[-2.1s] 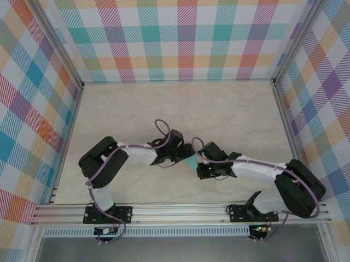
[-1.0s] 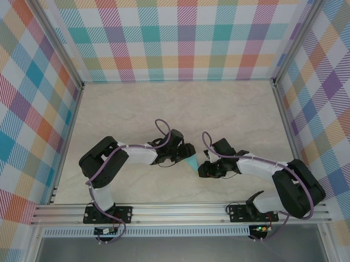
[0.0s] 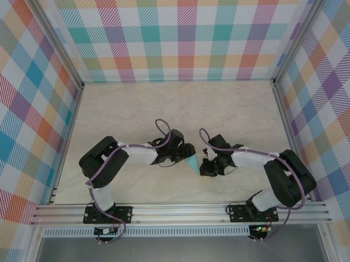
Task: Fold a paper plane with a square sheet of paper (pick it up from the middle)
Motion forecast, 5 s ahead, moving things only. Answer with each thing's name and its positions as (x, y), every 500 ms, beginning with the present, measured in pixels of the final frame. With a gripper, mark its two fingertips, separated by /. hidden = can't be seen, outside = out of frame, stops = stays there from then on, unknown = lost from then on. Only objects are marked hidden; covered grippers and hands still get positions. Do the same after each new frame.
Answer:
robot's left gripper: (186, 156)/(194, 153) (186, 156)/(194, 152) (186, 156)/(194, 153) (186, 156)/(194, 152) (186, 156)/(194, 152) (186, 156)/(194, 152) (187, 154)/(193, 151) (192, 161)/(196, 160) (192, 161)/(195, 160) (190, 159)/(193, 158) (185, 152)/(188, 151)
robot's right gripper: (201, 175)/(201, 175) (204, 174)/(206, 174) (192, 165)/(193, 165) (197, 169)/(198, 170) stops

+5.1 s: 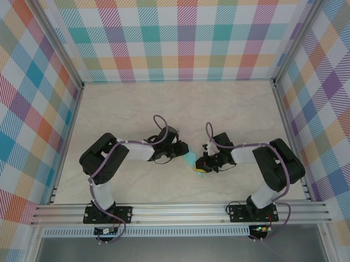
robot's left gripper: (184, 151)/(187, 150) (177, 144)/(180, 143) (179, 136)/(183, 135) (190, 157)/(193, 156) stops
robot's right gripper: (195, 169)/(195, 169) (195, 169)/(195, 169) (195, 169)/(195, 169) (195, 168)/(195, 168) (192, 164)/(192, 164) (193, 166)/(193, 166) (193, 168)/(194, 168) (199, 171)/(200, 171) (199, 168)/(201, 169) (206, 163)/(209, 164) (207, 163)/(211, 165)

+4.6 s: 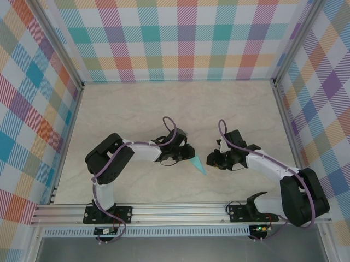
robot's left gripper: (191, 155)/(194, 155) (191, 155)/(194, 155) (191, 155)/(195, 154) (186, 155)/(193, 153) (176, 153)/(187, 150) (170, 154)/(182, 150) (170, 158)/(183, 153) (176, 158)/(184, 155) (180, 159)/(180, 159) (177, 162)/(177, 162) (177, 162)/(177, 162)
robot's right gripper: (207, 163)/(210, 164) (207, 163)/(211, 165) (206, 163)/(210, 165) (205, 163)/(210, 165) (204, 162)/(209, 164) (199, 161)/(204, 163) (195, 162)/(198, 163) (190, 167)/(193, 168) (193, 167)/(196, 168) (193, 161)/(200, 162) (192, 159)/(199, 159)

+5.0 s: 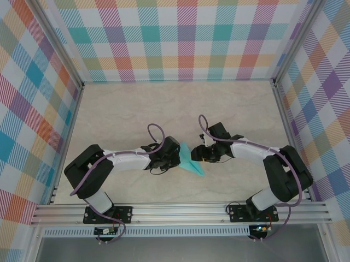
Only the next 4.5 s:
turquoise folded paper plane: (188, 160) (188, 160) (188, 160) (190, 153) (197, 134) stops
robot's left gripper: (177, 162)/(177, 162) (177, 162)/(177, 162) (177, 162)/(177, 162) (170, 156)/(175, 154) (148, 160)/(155, 157) (134, 160)/(143, 156) (96, 150)/(115, 141) (100, 142)/(119, 137) (106, 132)/(125, 128) (107, 131)/(126, 128)
robot's right gripper: (192, 159)/(199, 160) (187, 163)/(194, 163) (189, 168)/(194, 167) (196, 161)/(197, 161) (197, 141)/(198, 141) (194, 132)/(205, 132) (240, 134)/(260, 137) (233, 127)/(252, 128) (231, 127)/(249, 127) (230, 127)/(248, 127)

